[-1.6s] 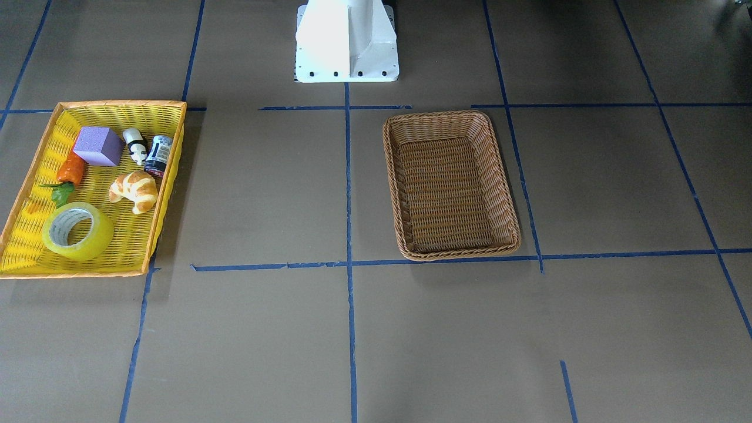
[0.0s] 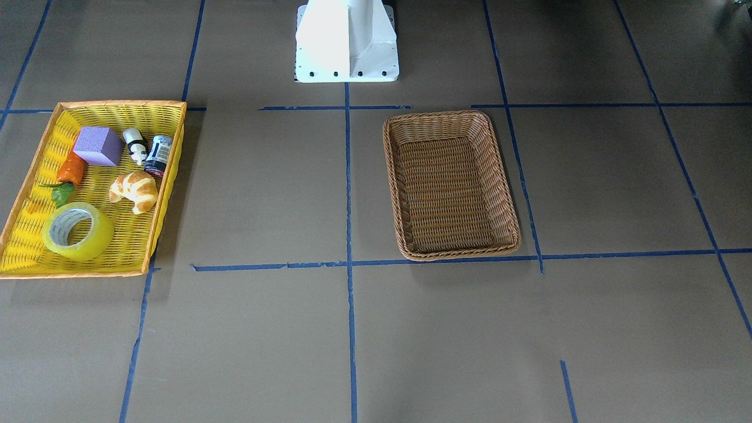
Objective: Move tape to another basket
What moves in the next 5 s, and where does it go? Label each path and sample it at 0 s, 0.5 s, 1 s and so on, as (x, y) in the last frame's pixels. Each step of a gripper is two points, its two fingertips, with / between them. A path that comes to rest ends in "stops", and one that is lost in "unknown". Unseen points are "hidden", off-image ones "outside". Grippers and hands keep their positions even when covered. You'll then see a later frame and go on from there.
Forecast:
yellow tape roll: (78, 231) (78, 231) (78, 231) (78, 231) (78, 231) (78, 231) (78, 231) (78, 231) (75, 229) (69, 223) (63, 217)
robot's right gripper: outside outside outside (27, 202)/outside (64, 217)/(17, 219) (75, 228)/(29, 229) (75, 229)/(30, 229) (80, 227)/(35, 228) (79, 228)/(38, 228) (66, 229)/(56, 229) (55, 228)/(45, 228)

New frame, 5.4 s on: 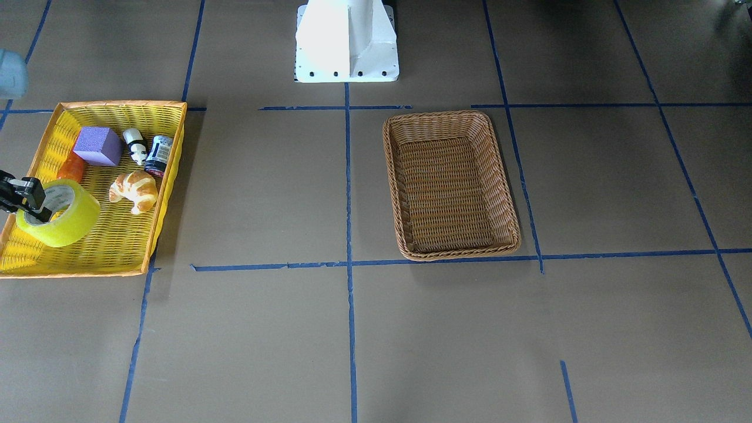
yellow tape roll: (59, 213) (134, 180) (209, 146) (283, 113) (315, 66) (338, 24) (349, 17) (361, 9) (368, 11) (374, 13) (378, 12)
robot's left gripper: outside outside (682, 148)/(647, 143) (575, 141)/(550, 135) (502, 108)/(491, 95) (442, 67)/(438, 45) (401, 31)/(404, 5) (382, 15)/outside (368, 7)/outside (365, 4)/outside outside
robot's right gripper: (49, 218)/(40, 218) (136, 198)/(128, 198) (215, 167)/(208, 168) (279, 125)/(273, 127) (318, 78)/(314, 83) (340, 32)/(337, 38) (359, 9)/(357, 16) (362, 13)/(359, 19) (371, 23)/(368, 29) (374, 21)/(371, 27) (375, 17)/(369, 28)

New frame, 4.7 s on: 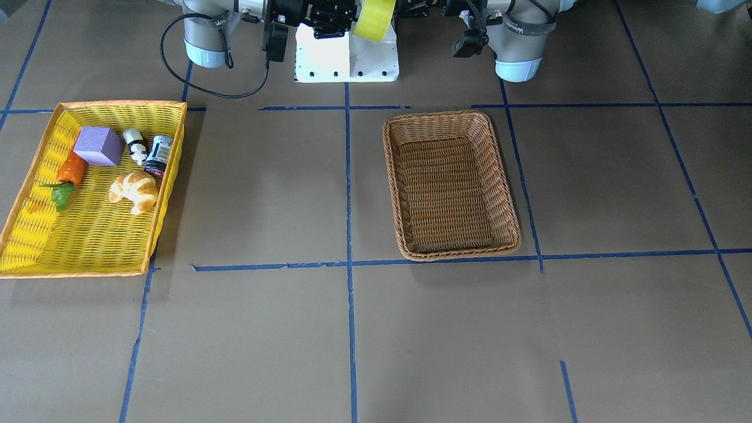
yellow tape roll: (376, 14) (379, 11) (382, 9) (394, 31) (407, 53) (424, 87) (442, 125) (460, 163) (456, 173) (450, 180) (450, 181)
robot's left gripper: (364, 4)/outside outside outside outside (387, 47)/(387, 47) (404, 98)/(403, 98) (425, 136)/(425, 136) (433, 169)/(433, 169) (430, 173)/(429, 173) (443, 173)/(420, 175) (495, 168)/(453, 167)
robot's right gripper: (374, 20)/(371, 26) (375, 12)/(366, 32) (373, 7)/(359, 36) (365, 21)/(351, 49) (334, 98)/(308, 117) (275, 170)/(236, 174) (208, 205)/(160, 204) (143, 209)/(87, 214) (101, 207)/(43, 214) (98, 205)/(39, 213) (49, 195)/outside

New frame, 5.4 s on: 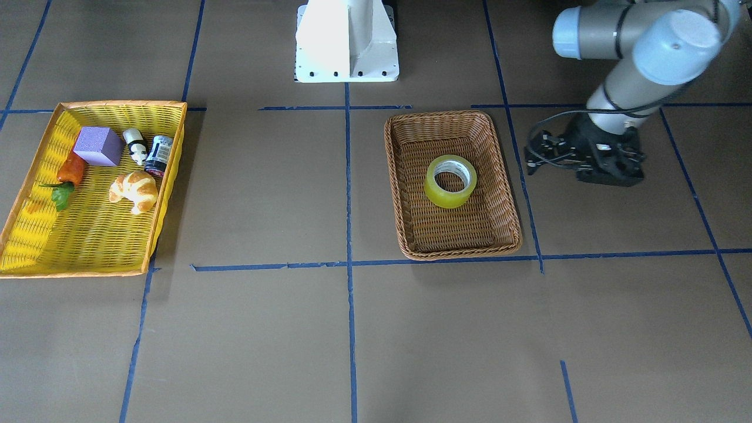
robot's left gripper: (576, 173)/(532, 167) (711, 166)/(667, 159) outside/(727, 154) outside outside outside stops

